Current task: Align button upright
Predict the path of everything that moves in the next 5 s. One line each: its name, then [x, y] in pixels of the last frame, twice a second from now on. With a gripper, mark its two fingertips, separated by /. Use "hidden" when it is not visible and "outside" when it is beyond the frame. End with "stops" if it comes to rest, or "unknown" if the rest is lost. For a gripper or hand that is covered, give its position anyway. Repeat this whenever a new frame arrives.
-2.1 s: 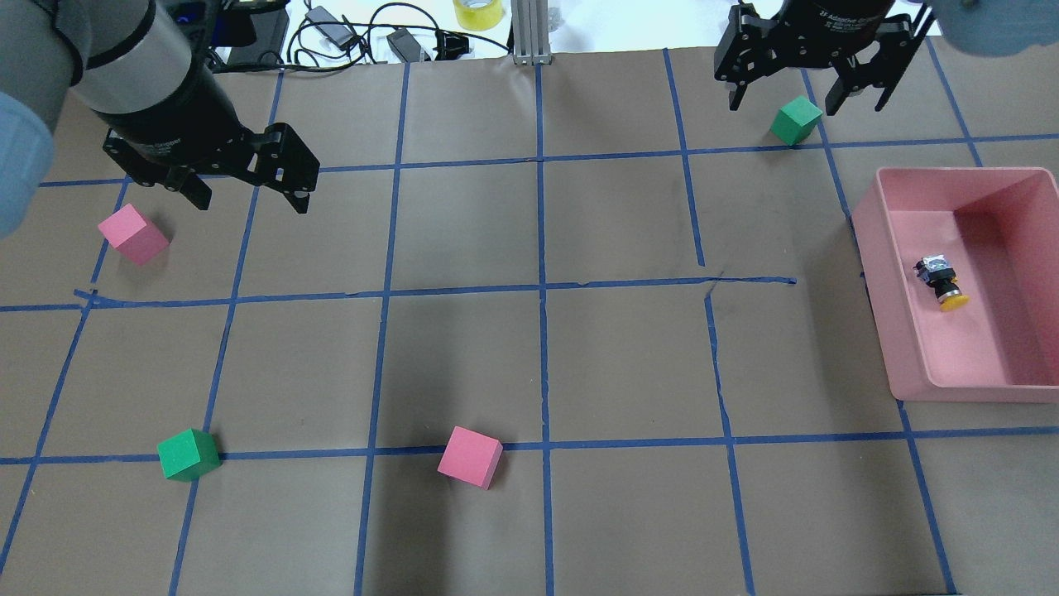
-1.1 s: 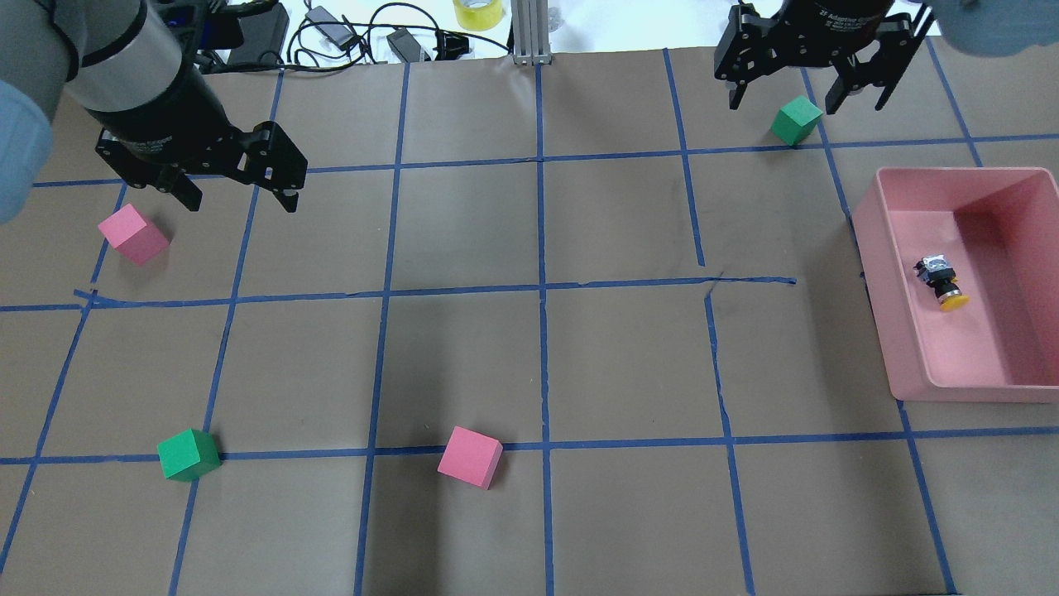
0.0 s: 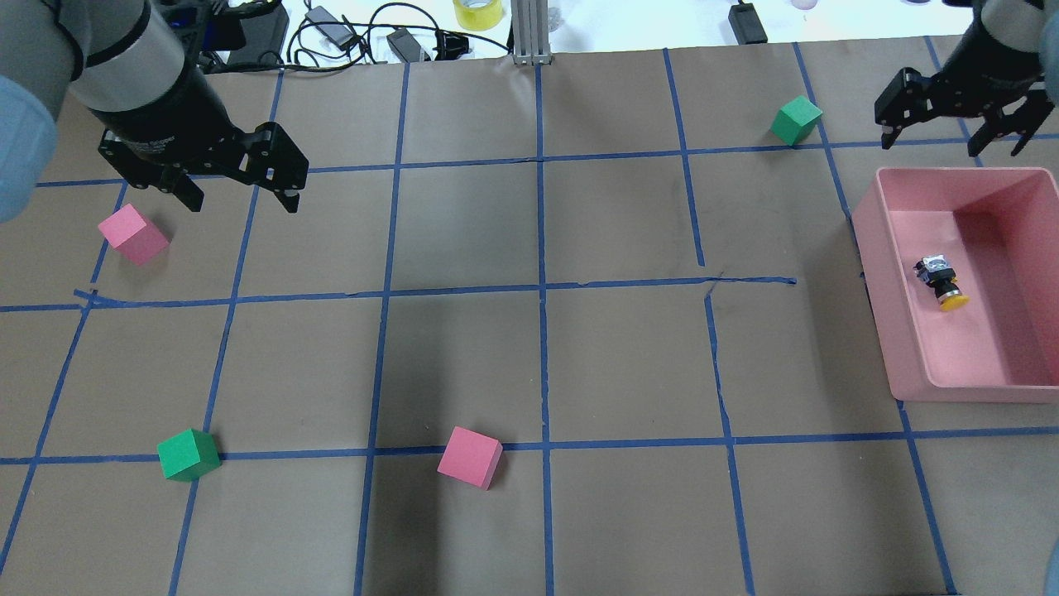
robot's right gripper: [889, 145]/[969, 152] [920, 202]/[993, 208] [922, 218]/[993, 224] [916, 224]/[982, 226] [931, 234]/[995, 232] [925, 246]/[983, 237] [920, 254]/[975, 242] [920, 258]/[975, 248] [915, 261]/[971, 255] stops

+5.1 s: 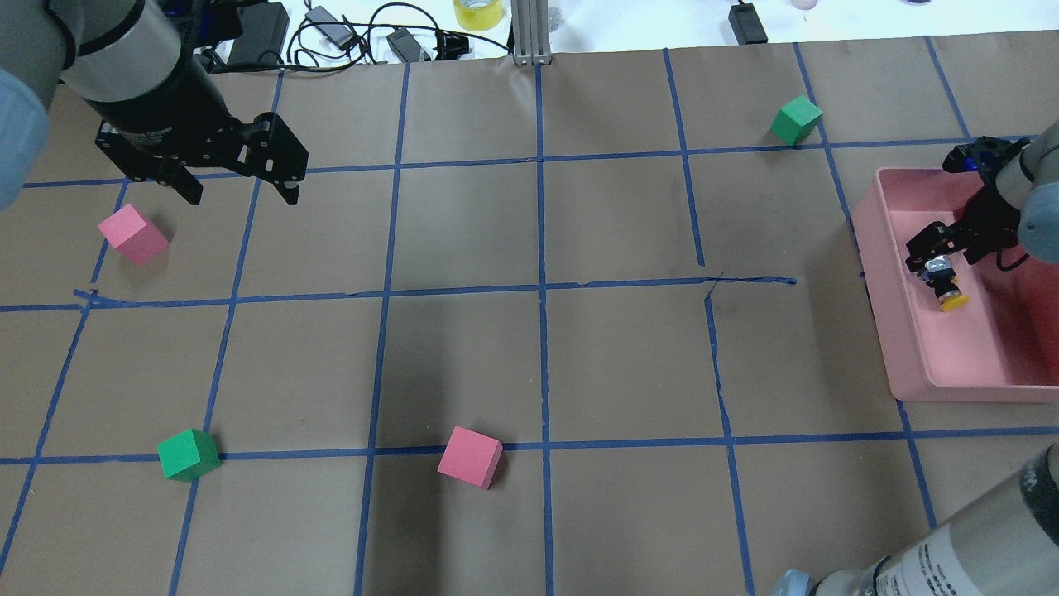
yellow-capped black push button: [942, 281] [947, 282] [952, 282] [965, 269] [968, 244] [864, 212] [761, 181] [614, 209] [557, 245] [531, 262] [531, 270]
robot's left gripper: [202, 198]/[291, 197] [224, 202]/[311, 197] [231, 193]/[317, 188] [226, 185]/[314, 180] [224, 184]/[312, 179] [222, 183]/[311, 178] [222, 184]/[310, 178] [222, 185]/[311, 180] [225, 187]/[312, 181] [228, 181]/[313, 178] [244, 161]/[326, 162]
robot's right gripper: [911, 266]/[965, 260] [923, 271]/[959, 266] [932, 268]/[957, 265] [941, 257]/[967, 254] [961, 222]/[990, 219] [922, 168]/[954, 167] [749, 161]/[779, 161] [593, 195]/[620, 193] [528, 236]/[553, 233] [515, 247]/[540, 243] [518, 259]/[542, 255]

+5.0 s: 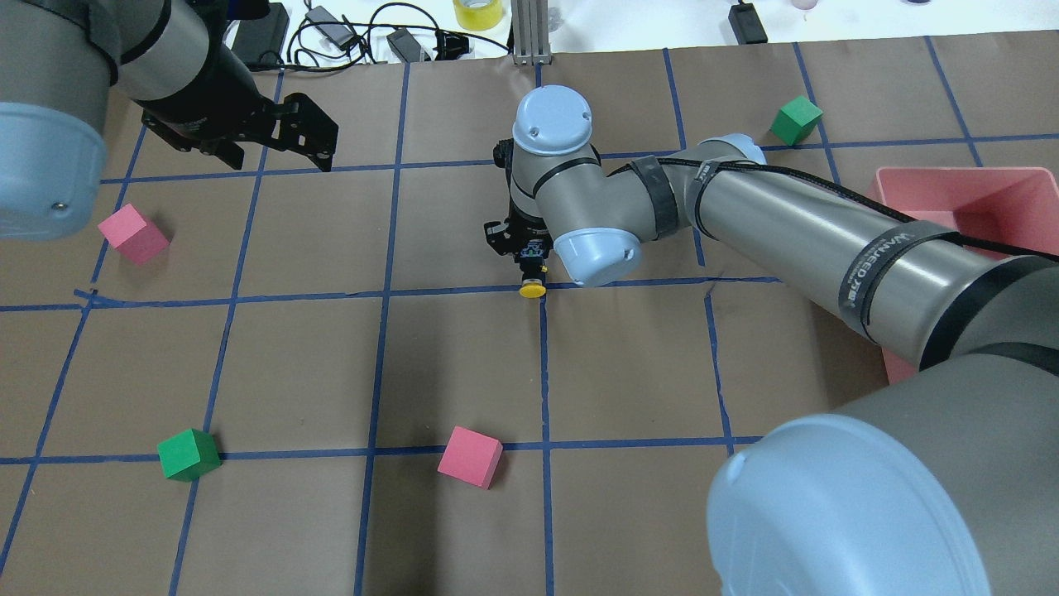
robot's left gripper: [244, 162]/[325, 163] [249, 160]/[330, 162] [262, 176]/[344, 174] [267, 190]/[348, 184] [310, 196]/[389, 189] [376, 211]/[448, 205] [437, 246]/[504, 238] [479, 279]/[539, 270] [491, 294]/[546, 286] [495, 301]/[544, 294] [517, 295]/[542, 292]
robot's right gripper: [517, 257]/[542, 254] [515, 267]/[539, 264] [513, 274]/[537, 271] [496, 250]/[552, 243] [606, 202]/[672, 199] [726, 143]/[809, 144] [763, 103]/[858, 101] [774, 86]/[872, 86] [779, 70]/[879, 70] [776, 60]/[875, 59] [765, 56]/[862, 56]

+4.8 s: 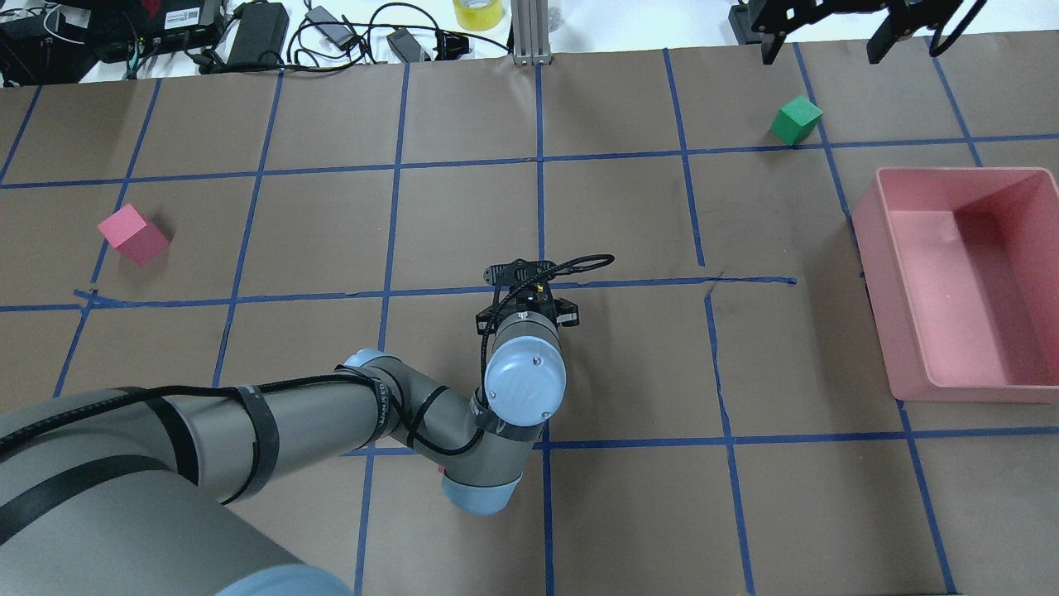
yellow-capped black push button: hidden hidden [531, 210] [557, 236] [545, 254] [546, 262] [547, 267] stops
robot's left gripper: [512, 301]/[542, 297] [515, 254]/[541, 251] [521, 221]/[544, 206] [562, 266]/[570, 241] [544, 261]/[548, 238] [551, 268]/[555, 246] [553, 272]/[556, 251] [532, 270]/[539, 232] [486, 235]/[510, 179] [406, 194]/[464, 148] [320, 179]/[397, 164]
robot's right gripper: [769, 56]/[866, 56] [760, 61]/[855, 61] [756, 66]/[850, 67] [738, 70]/[828, 74] [740, 77]/[831, 81] [775, 98]/[872, 93] [761, 99]/[855, 96] [759, 101]/[853, 98] [760, 101]/[854, 98] [751, 99]/[846, 93] [734, 100]/[831, 90]

